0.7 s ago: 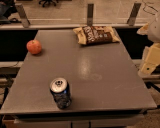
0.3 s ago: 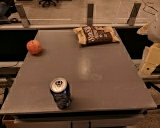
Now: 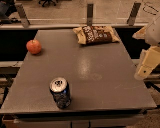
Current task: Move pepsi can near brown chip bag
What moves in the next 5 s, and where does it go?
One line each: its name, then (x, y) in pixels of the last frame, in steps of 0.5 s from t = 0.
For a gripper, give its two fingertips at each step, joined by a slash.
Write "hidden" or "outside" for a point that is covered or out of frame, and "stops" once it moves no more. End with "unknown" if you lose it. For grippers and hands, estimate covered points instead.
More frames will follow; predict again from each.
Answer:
blue pepsi can: (61, 93) (61, 93) (61, 93) (61, 93) (61, 93) (61, 93) (61, 93) (65, 86) (69, 78) (70, 78) (83, 68)
robot gripper with yellow fingers: (134, 37)/(138, 78) (109, 49)/(117, 93) (85, 59)/(92, 107) (66, 65)/(70, 116) (58, 69)/(57, 121) (60, 71)/(58, 115) (58, 80)/(54, 104) (62, 73)/(58, 93) (68, 65)/(62, 84) (68, 65)/(63, 84) (83, 56)/(76, 74)

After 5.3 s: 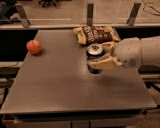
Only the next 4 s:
blue pepsi can: (95, 58) (104, 49) (113, 40) (116, 40) (117, 40) (115, 39) (113, 39) stops
robot gripper with yellow fingers: (96, 46)/(89, 63) (106, 38)/(98, 52) (116, 31)/(106, 42) (119, 32)/(110, 41) (120, 33)/(111, 40) (120, 32)/(110, 41) (123, 30)/(108, 45) (128, 28)/(111, 46) (136, 25)/(119, 49)

